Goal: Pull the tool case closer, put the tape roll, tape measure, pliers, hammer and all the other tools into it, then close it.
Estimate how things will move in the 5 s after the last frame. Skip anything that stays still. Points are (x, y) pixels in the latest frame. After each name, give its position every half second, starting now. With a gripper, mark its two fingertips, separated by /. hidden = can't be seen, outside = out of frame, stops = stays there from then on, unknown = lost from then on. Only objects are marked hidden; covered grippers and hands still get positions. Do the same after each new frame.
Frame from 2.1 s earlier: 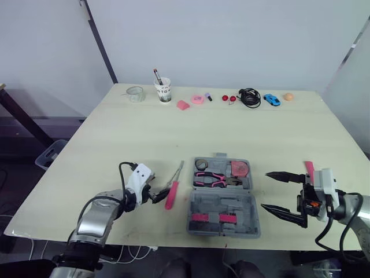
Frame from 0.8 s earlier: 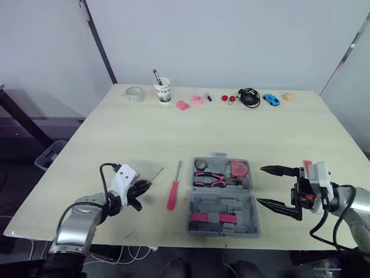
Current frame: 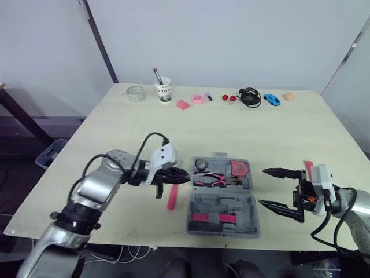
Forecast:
clear tester screwdriver: (189, 177) (211, 186) (213, 192) (215, 194) (218, 196) (218, 194) stops
left gripper: (190, 175)/(190, 179) (212, 186)/(211, 189) (213, 192)/(213, 195) (215, 194)/(214, 197) (219, 194)/(218, 199) (219, 188)/(218, 205) (219, 173)/(219, 194) (218, 177)/(218, 187) (216, 179)/(216, 181) (213, 169)/(213, 172) (168, 181)/(178, 187)
right gripper: (262, 171)/(258, 200) (270, 173)/(265, 203) (273, 176)/(267, 205) (273, 178)/(267, 207) (274, 178)/(267, 208) (273, 178)/(266, 208) (272, 177)/(265, 207) (272, 176)/(265, 205) (276, 175)/(267, 201) (282, 172)/(270, 195) (314, 190)/(296, 205)

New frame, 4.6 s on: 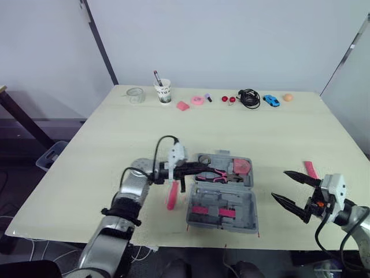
pink-handled hammer: (317, 188) (317, 188) (317, 188) (316, 187) (316, 187) (314, 186) (312, 185) (301, 176) (270, 172) (230, 188) (222, 199)
left gripper: (213, 167)/(213, 170) (157, 185)/(170, 191) (127, 190)/(147, 200) (136, 176)/(154, 190) (160, 165)/(170, 190) (181, 163)/(183, 195) (188, 164)/(187, 198) (187, 165)/(186, 199) (179, 168)/(176, 201) (164, 173)/(159, 205) (159, 175)/(154, 207)
right gripper: (283, 171)/(271, 193) (321, 194)/(302, 208) (341, 202)/(318, 210) (334, 189)/(311, 196) (320, 185)/(307, 188) (312, 188)/(306, 189) (312, 188)/(308, 190) (305, 178)/(301, 181) (277, 173)/(274, 177) (240, 187)/(238, 192) (231, 196)/(230, 202)

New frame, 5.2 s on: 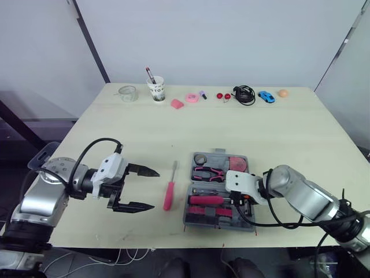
left gripper: (160, 175)/(155, 207) (162, 177)/(157, 209) (163, 178)/(158, 210) (164, 179)/(159, 211) (152, 177)/(155, 203) (133, 175)/(147, 193) (125, 181)/(142, 194) (116, 186)/(136, 196) (144, 174)/(165, 180) (155, 181)/(176, 185) (162, 184)/(182, 185)
right gripper: (230, 198)/(230, 203) (229, 200)/(228, 206) (221, 200)/(221, 204) (214, 199)/(213, 202) (243, 188)/(242, 190) (287, 176)/(284, 178) (306, 184)/(295, 193) (325, 193)/(307, 207) (282, 175)/(273, 199) (273, 171)/(266, 197) (272, 171)/(265, 196)

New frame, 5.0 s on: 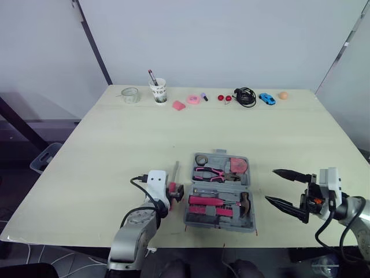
pink-handled screwdriver: (172, 187) (171, 187) (165, 182) (162, 172) (187, 188) (210, 212) (217, 217) (221, 220) stops
left gripper: (162, 184)/(182, 185) (169, 185)/(175, 185) (163, 180)/(169, 181) (159, 170)/(166, 174) (185, 184)/(188, 192) (206, 208)/(206, 216) (214, 214)/(213, 222) (221, 216)/(220, 226) (222, 211)/(221, 231) (220, 212)/(220, 227) (219, 214)/(220, 223)
right gripper: (272, 171)/(265, 196) (270, 172)/(264, 200) (269, 173)/(264, 201) (266, 173)/(261, 202) (269, 174)/(264, 202) (274, 178)/(270, 207) (277, 184)/(274, 213) (278, 188)/(276, 218) (278, 192)/(277, 224) stops

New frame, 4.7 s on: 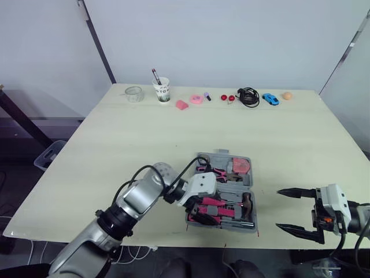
left gripper: (219, 213)/(219, 224) (220, 215)/(220, 222) (222, 216)/(221, 220) (211, 201)/(211, 204) (172, 180)/(179, 186) (140, 183)/(156, 195) (144, 179)/(158, 192) (153, 177)/(163, 188) (179, 181)/(179, 182) (188, 182)/(188, 184) (192, 182)/(192, 184)
right gripper: (276, 192)/(275, 224) (276, 192)/(275, 224) (276, 193)/(274, 225) (282, 186)/(275, 212) (301, 185)/(284, 200) (312, 194)/(294, 208) (303, 188)/(287, 203) (290, 184)/(278, 198) (262, 187)/(262, 189) (252, 190)/(252, 191) (249, 189)/(249, 191)

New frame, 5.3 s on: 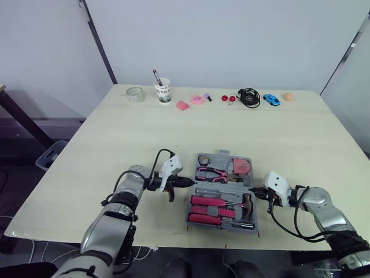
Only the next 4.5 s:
clear tester screwdriver: (217, 193) (217, 193) (216, 199) (215, 203) (214, 205) stops
pink-handled screwdriver: (220, 221) (220, 222) (221, 229) (220, 235) (220, 237) stops
pink-handled hammer: (223, 203) (223, 203) (223, 209) (222, 214) (221, 216) (221, 216) (221, 216) stops
grey tool case: (223, 192) (222, 193) (222, 198) (221, 202) (221, 204) (221, 204) (221, 204) (220, 204) stops
left gripper: (195, 182)/(195, 184) (196, 183)/(196, 185) (194, 189)/(194, 191) (193, 194)/(193, 196) (192, 196)/(192, 197) (189, 194)/(189, 196) (204, 210)/(204, 212) (208, 226)/(207, 229) (209, 226)/(208, 229) (207, 223)/(206, 226)
right gripper: (249, 189)/(249, 191) (248, 189)/(248, 191) (247, 192)/(247, 194) (247, 196)/(247, 197) (247, 197)/(247, 199) (257, 184)/(255, 188) (255, 168)/(247, 174) (242, 172)/(239, 173) (234, 172)/(229, 168) (237, 169)/(233, 164)

